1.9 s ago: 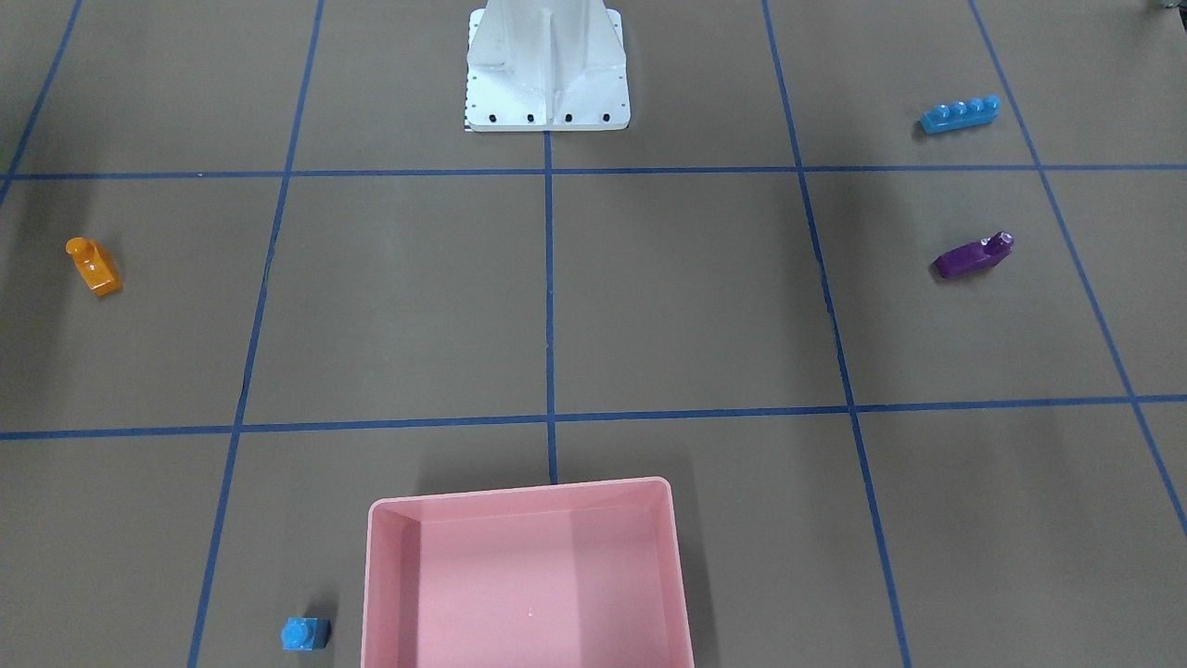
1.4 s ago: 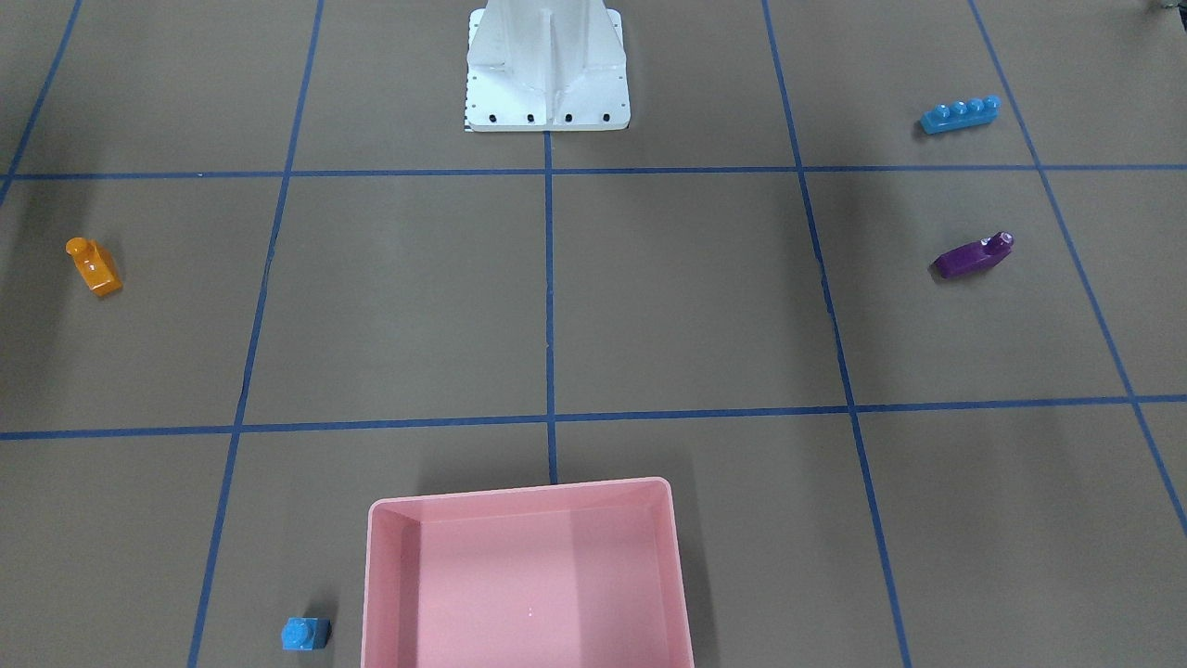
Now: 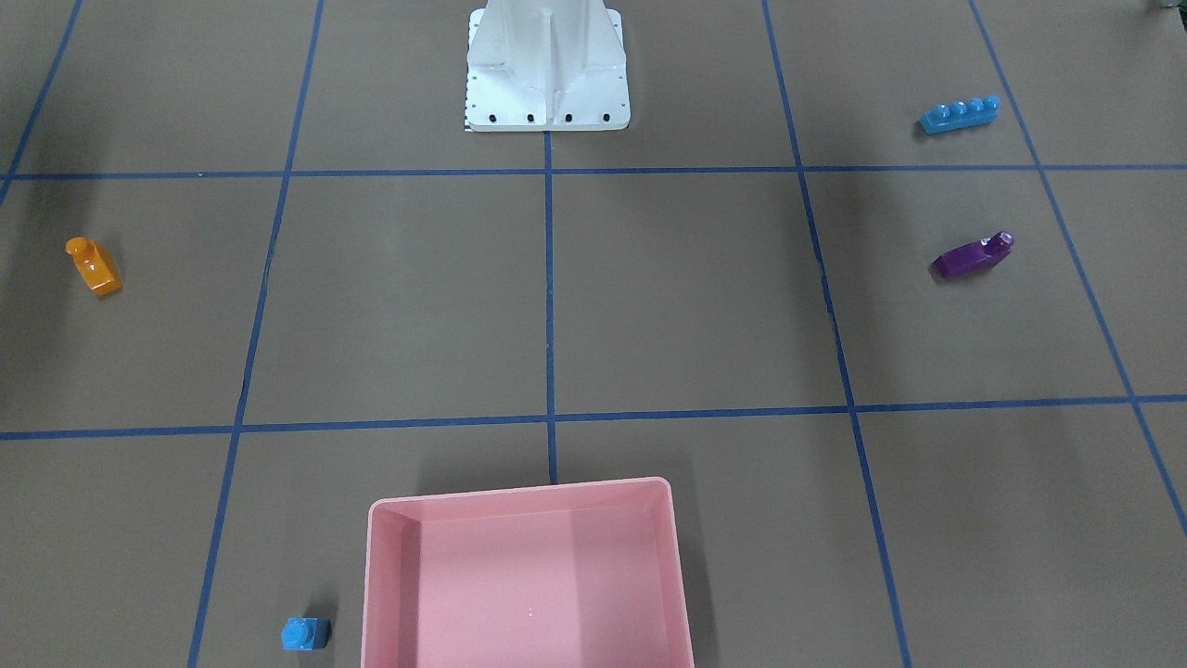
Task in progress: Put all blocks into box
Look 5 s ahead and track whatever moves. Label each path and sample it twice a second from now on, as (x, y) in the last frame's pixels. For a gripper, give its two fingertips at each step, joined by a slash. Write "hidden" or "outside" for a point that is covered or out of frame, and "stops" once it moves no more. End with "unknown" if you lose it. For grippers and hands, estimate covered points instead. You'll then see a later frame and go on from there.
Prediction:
robot's left gripper: outside outside outside outside outside outside outside outside/(1143, 214) (1086, 233)/(1027, 206) (1017, 191)/(970, 155) (992, 147)/(956, 108)
robot's right gripper: outside outside outside outside outside outside outside outside outside outside (42, 339)/(11, 342)

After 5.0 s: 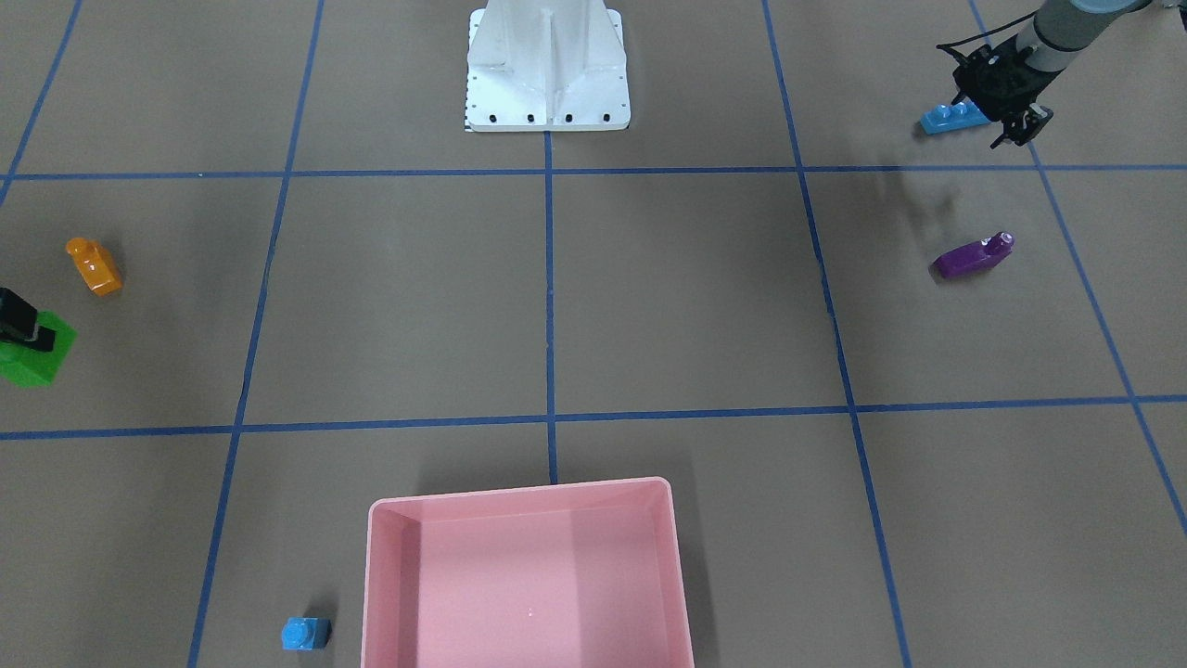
green block: (33, 349) (167, 419) (301, 490) (391, 529) (444, 543) (497, 558) (521, 564) stops
long blue block: (959, 115) (959, 115) (959, 115) (956, 138) (951, 181) (946, 224) (877, 316) (755, 449) (683, 516) (641, 545) (599, 574)
robot's left gripper: (990, 146)/(955, 107) (972, 139)/(943, 100) (970, 135)/(945, 100) (963, 125)/(952, 110) (953, 134)/(940, 119) (947, 218)/(927, 205) (908, 315)/(880, 306) (762, 450)/(729, 451) (642, 548)/(609, 553) (610, 565)/(572, 569) (631, 556)/(543, 566)
robot's right gripper: (60, 348)/(29, 350) (250, 443)/(218, 444) (344, 485)/(313, 484) (436, 553)/(405, 547) (482, 568)/(453, 560) (481, 580)/(413, 563) (304, 574)/(229, 555) (101, 459)/(34, 458) (39, 299)/outside (70, 238)/(10, 254) (101, 236)/(40, 260)

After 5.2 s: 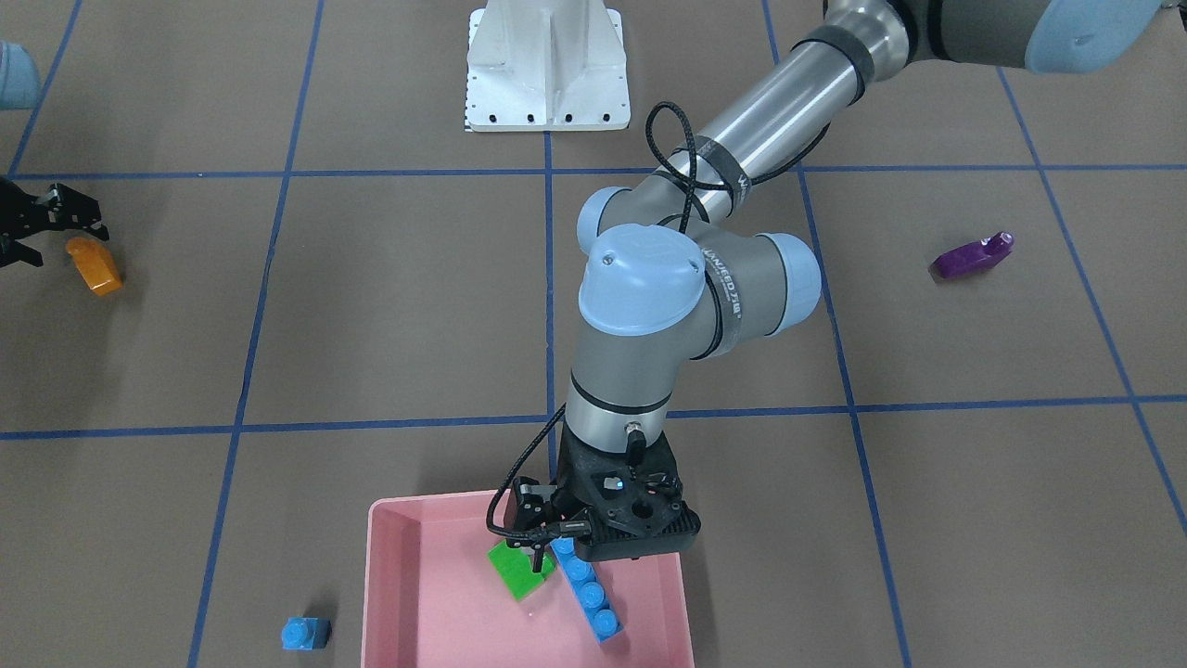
orange block: (93, 265) (93, 265) (129, 322) (169, 385) (222, 449) (334, 520) (445, 592) (447, 603) stops
purple block: (972, 254) (972, 254) (972, 254) (972, 254) (972, 254) (972, 254) (972, 254) (972, 254) (963, 265) (950, 282) (936, 298)
robot's left gripper: (630, 555)/(541, 566) (699, 520)/(609, 520) (865, 424)/(787, 406) (977, 330)/(909, 296) (1021, 286)/(960, 248) (1025, 271)/(968, 230) (1005, 266)/(965, 219) (989, 267)/(955, 219) (994, 273)/(961, 226) (981, 264)/(967, 244) (954, 295)/(935, 279)
robot's right gripper: (106, 238)/(45, 262) (117, 244)/(59, 268) (107, 253)/(84, 262) (135, 290)/(112, 299) (247, 441)/(218, 442) (408, 557)/(378, 550) (473, 572)/(440, 564) (483, 593)/(401, 572) (400, 613)/(315, 592) (325, 618)/(240, 603) (290, 621)/(205, 608)

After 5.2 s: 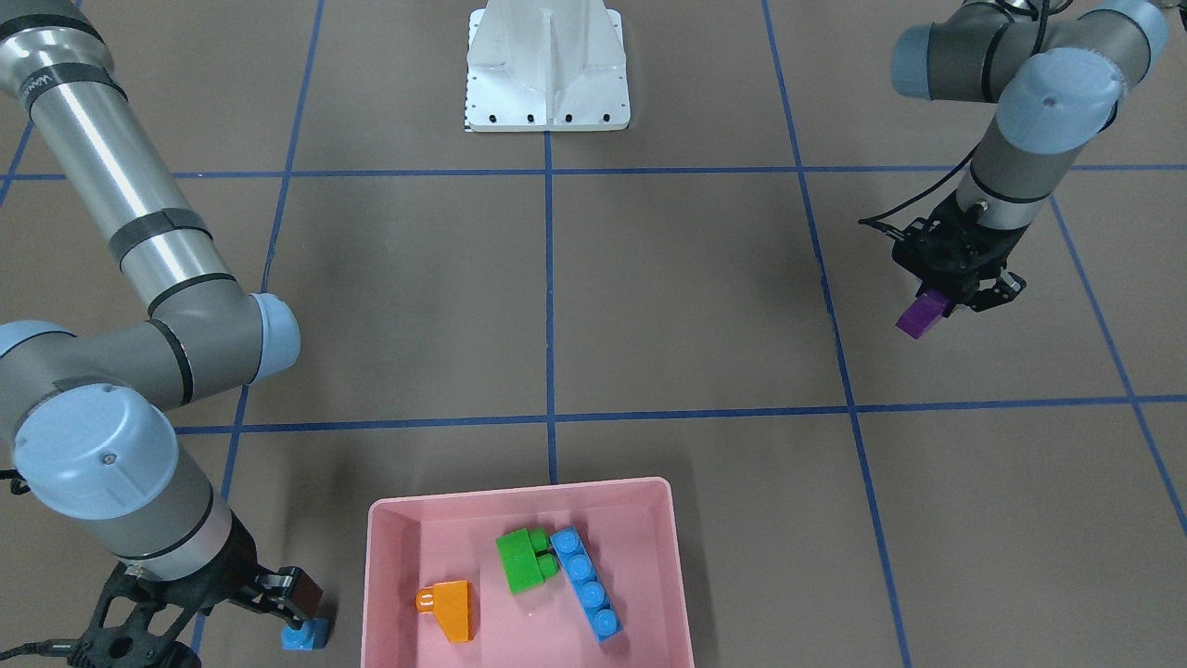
long blue block: (584, 584) (584, 584) (584, 584) (584, 584) (584, 584) (584, 584) (581, 590) (575, 599) (569, 609) stops
purple block: (931, 304) (890, 345) (829, 408) (766, 472) (705, 532) (654, 567) (629, 576) (627, 565) (625, 553) stops
small blue block: (304, 635) (304, 635) (304, 635) (304, 635) (300, 638) (277, 655) (297, 641) (352, 601) (407, 562) (417, 555) (417, 555)
robot's left gripper: (945, 312)/(923, 297) (902, 353)/(874, 339) (877, 375)/(848, 362) (790, 450)/(758, 439) (721, 525)/(687, 518) (657, 573)/(623, 567) (657, 562)/(588, 549) (790, 519)/(702, 494) (996, 472)/(906, 444) (1099, 399)/(1017, 373) outside/(1137, 334)
robot's right gripper: (299, 619)/(216, 608) (327, 616)/(247, 608) (341, 625)/(263, 619) (339, 632)/(279, 628) (332, 632)/(278, 629) (301, 661)/(270, 659) outside (457, 615)/(425, 610) (487, 526)/(422, 520) (317, 433)/(231, 428) (28, 361)/outside

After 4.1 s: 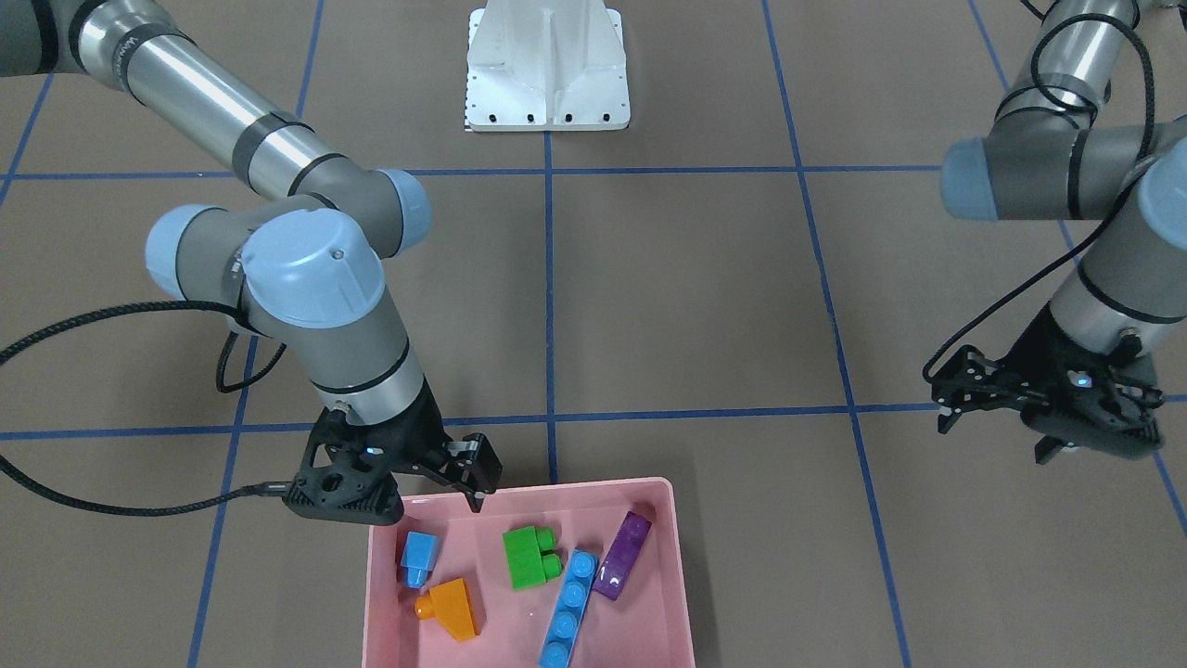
robot's left gripper: (1027, 460)/(938, 432) (1117, 384)/(1037, 360) outside/(1160, 333) outside outside outside outside outside outside stops
robot's right gripper: (476, 507)/(401, 501) (263, 418)/(176, 416) outside outside outside outside outside outside stops

